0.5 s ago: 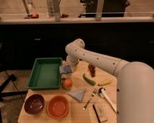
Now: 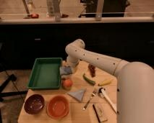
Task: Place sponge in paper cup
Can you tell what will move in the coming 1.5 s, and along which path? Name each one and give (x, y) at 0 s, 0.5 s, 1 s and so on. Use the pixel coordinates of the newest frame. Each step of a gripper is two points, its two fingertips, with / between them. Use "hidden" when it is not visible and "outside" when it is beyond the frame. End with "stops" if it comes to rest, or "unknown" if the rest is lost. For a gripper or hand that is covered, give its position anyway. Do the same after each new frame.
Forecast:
robot's right gripper: (70, 70)/(69, 70) (70, 71)/(70, 70) (71, 72)/(69, 70) (74, 75)/(66, 67)

